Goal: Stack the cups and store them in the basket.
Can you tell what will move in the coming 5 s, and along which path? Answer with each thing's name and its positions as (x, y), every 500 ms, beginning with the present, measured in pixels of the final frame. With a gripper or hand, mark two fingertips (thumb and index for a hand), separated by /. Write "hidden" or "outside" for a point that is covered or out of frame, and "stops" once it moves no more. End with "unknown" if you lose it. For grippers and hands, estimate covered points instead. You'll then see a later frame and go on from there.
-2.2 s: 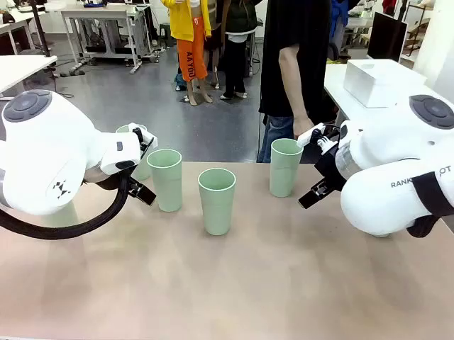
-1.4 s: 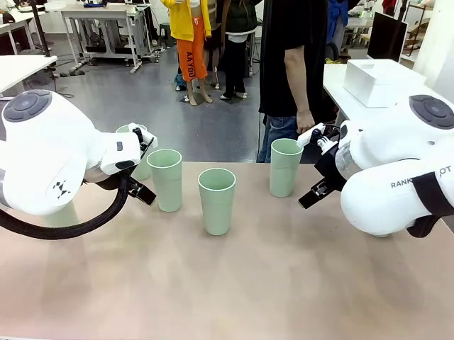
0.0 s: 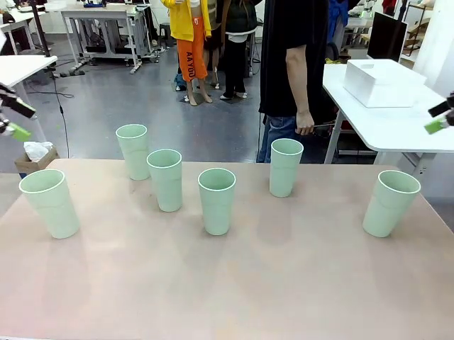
hand on the left: (313, 130)/(307, 133) (313, 130)/(307, 133) (313, 130)/(307, 133) (313, 130)/(307, 133) (313, 130)/(307, 133) (313, 130)/(307, 133) (312, 130)/(307, 133) (298, 129)/(292, 131) (260, 131)/(255, 133) (220, 141)/(215, 143) (206, 149)/(202, 151)
hand on the right: outside outside outside outside outside outside outside outside (296, 116)/(299, 118) (289, 128)/(293, 130) (287, 140)/(292, 143)
robot's left gripper: (31, 136)/(37, 114) (8, 152)/(23, 125) (2, 151)/(17, 126) outside/(5, 126) outside outside stops
robot's right gripper: (429, 115)/(424, 129) (436, 132)/(443, 150) (441, 127)/(448, 144) outside outside stops

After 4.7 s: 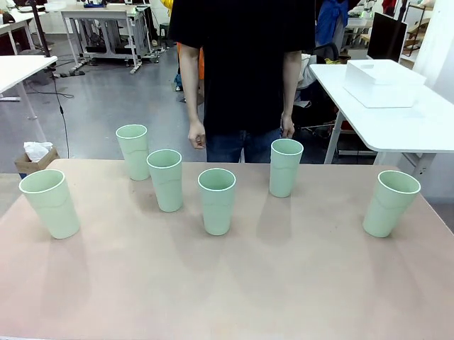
hand on the left: (204, 145)/(199, 147) (208, 151)/(203, 154) (202, 155)/(197, 157) (193, 158)/(188, 159) (191, 159)/(186, 159) (193, 159)/(188, 160) (195, 159)/(190, 160) stops
hand on the right: (284, 135)/(289, 137) (289, 143)/(293, 146) (286, 144)/(290, 147) (281, 143)/(285, 146) (277, 143)/(282, 147) stops
robot's left gripper: outside outside outside outside outside outside outside outside outside outside/(18, 183) (4, 196)/(35, 179)
robot's right gripper: outside outside outside outside outside outside (449, 133)/outside (440, 178)/outside (434, 182)/outside (406, 189)/(436, 209) (396, 194)/(426, 212)

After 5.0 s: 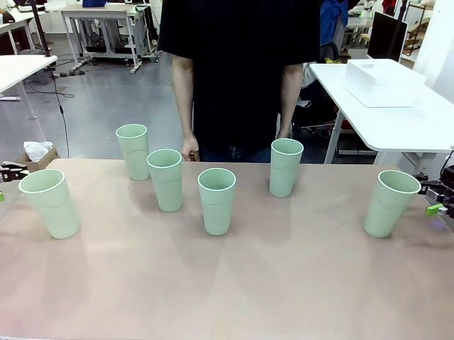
robot's left gripper: (4, 196)/(35, 179) (7, 195)/(38, 177) (13, 198)/(42, 180) (20, 201)/(47, 183) (28, 208)/(55, 187) (34, 209)/(60, 188) (33, 212)/(61, 190) (39, 215)/(66, 193) (42, 219)/(70, 196) (46, 223)/(75, 200) (48, 228)/(77, 204)
robot's right gripper: (396, 194)/(426, 212) (390, 193)/(418, 211) (382, 194)/(407, 212) (379, 197)/(404, 216) (378, 199)/(402, 218) (377, 198)/(401, 216) (376, 198)/(399, 217) (375, 199)/(398, 217) (372, 200)/(396, 219) (368, 201)/(392, 220) (361, 203)/(386, 221)

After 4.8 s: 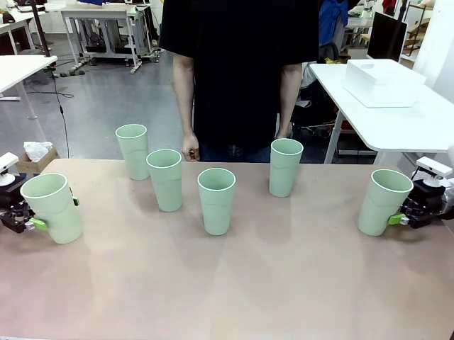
light green plastic cup: (55, 208) (56, 208) (57, 210) (57, 211) (57, 211) (58, 199) (65, 168) (82, 143) (103, 129) (117, 123) (119, 132)
light green plastic cup: (383, 202) (381, 203) (380, 203) (379, 202) (381, 202) (378, 195) (370, 164) (357, 143) (341, 136) (333, 133) (334, 135)
hand on the left: (198, 158)/(192, 160) (198, 158)/(192, 160) (199, 158)/(192, 160) (199, 158)/(192, 160) (199, 158)/(192, 160) (199, 158)/(192, 160) (199, 158)/(192, 160) (199, 158)/(193, 160) (200, 158)/(193, 160) (198, 152)/(187, 150) (193, 136)/(170, 126)
hand on the right: (277, 144)/(281, 148) (278, 144)/(282, 148) (278, 144)/(283, 148) (279, 144)/(283, 148) (279, 144)/(283, 148) (279, 144)/(283, 148) (279, 144)/(283, 148) (279, 144)/(283, 148) (280, 144)/(284, 148) (278, 141)/(289, 143) (271, 132)/(299, 130)
robot's left gripper: (47, 226)/(77, 203) (48, 228)/(78, 204) (53, 227)/(79, 204) (63, 225)/(77, 211) (52, 229)/(78, 208) (56, 222)/(80, 202) (65, 180)/(85, 159) (99, 152)/(111, 132) (126, 127)/(134, 110) (128, 139)/(137, 122) (131, 147)/(140, 128)
robot's right gripper: (365, 202)/(389, 220) (358, 203)/(384, 221) (357, 203)/(381, 220) (359, 206)/(371, 215) (358, 204)/(380, 219) (357, 200)/(378, 216) (347, 163)/(364, 178) (332, 135)/(341, 149) (310, 133)/(315, 147) (314, 134)/(319, 148) (315, 135)/(321, 149)

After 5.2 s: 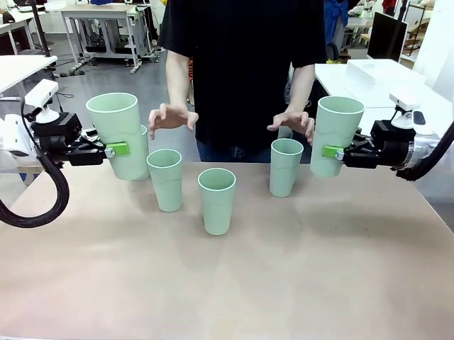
light green plastic cup: (135, 152) (135, 152) (135, 152) (135, 152) (135, 152) (135, 152) (135, 152) (135, 152) (135, 152) (135, 152) (135, 139)
light green plastic cup: (167, 180) (167, 180) (167, 180) (167, 180) (167, 180) (172, 166) (127, 12) (105, 64) (114, 111) stops
light green plastic cup: (217, 200) (217, 200) (217, 200) (217, 200) (217, 200) (217, 200) (217, 200) (217, 200) (217, 200) (217, 200) (221, 180)
light green plastic cup: (284, 167) (284, 167) (284, 167) (284, 167) (284, 167) (281, 117) (340, 34) (345, 86) (340, 112) stops
hand on the left: (192, 130)/(163, 117) (196, 114)/(189, 115) (209, 135)/(205, 140) (189, 123)/(185, 123) (192, 144)/(162, 147) (188, 141)/(165, 147) (149, 0)/(117, 0) (132, 44)/(69, 17) (135, 77)/(85, 68) (127, 45)/(104, 40) (151, 119)/(127, 113)
hand on the right: (268, 128)/(304, 125) (286, 108)/(290, 112) (262, 136)/(266, 140) (279, 125)/(282, 128) (265, 144)/(290, 149) (278, 86)/(293, 96) (318, 4)/(348, 0) (323, 69)/(368, 42) (302, 91)/(335, 74) (227, 107)/(232, 97) (209, 151)/(217, 164)

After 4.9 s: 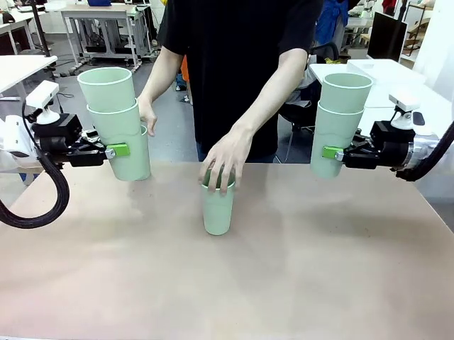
light green plastic cup: (135, 152) (135, 89) (104, 36) (97, 44) (107, 86) stops
light green plastic cup: (218, 200) (234, 100) (320, 57) (355, 48) (345, 86) stops
hand on the left: (152, 135)/(130, 128) (148, 58)/(118, 54) (126, 17)/(79, 15) (123, 8)/(58, 4) (134, 69)/(68, 62) (189, 90)/(175, 96) (179, 155)/(175, 159) (180, 156)/(176, 159) (184, 157)/(180, 160) (203, 158)/(199, 161) (249, 152)/(243, 155)
hand on the right: (204, 174)/(211, 190) (232, 61)/(240, 62) (306, 17)/(337, 18) (332, 17)/(389, 8) (323, 59)/(378, 37) (312, 103)/(319, 108) (267, 127)/(268, 133) (268, 137)/(269, 142) (267, 144)/(268, 148) (265, 138)/(264, 142) outside

